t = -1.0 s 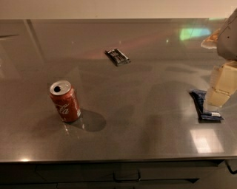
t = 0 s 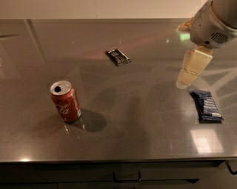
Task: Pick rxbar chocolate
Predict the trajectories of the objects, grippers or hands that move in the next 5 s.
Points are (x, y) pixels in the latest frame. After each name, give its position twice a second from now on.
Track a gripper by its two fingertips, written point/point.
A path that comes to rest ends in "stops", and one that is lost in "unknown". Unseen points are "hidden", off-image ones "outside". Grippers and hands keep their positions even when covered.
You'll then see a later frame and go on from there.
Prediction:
robot gripper: (180, 86)/(178, 30) (164, 78)/(163, 29) (147, 69)/(147, 28) (137, 66)/(142, 30) (131, 64)/(139, 32) (126, 62)/(137, 33) (121, 59)/(134, 34) (119, 66)/(132, 40) (117, 69)/(130, 44) (117, 66)/(124, 50) (117, 65)/(120, 57)

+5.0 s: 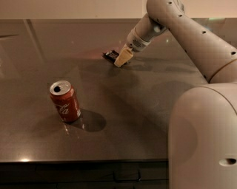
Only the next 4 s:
black chocolate RXBAR: (116, 58) (115, 57) (116, 57) (118, 55) (120, 48) (121, 42) (123, 37) (123, 33) (123, 32)
robot gripper: (117, 65)/(120, 57) (117, 64)/(119, 57) (119, 62)/(120, 56) (121, 59)/(122, 53) (123, 51)/(123, 46) (126, 45)/(126, 40) (129, 40)/(129, 33) (130, 36)/(130, 30) (130, 35)/(130, 28)

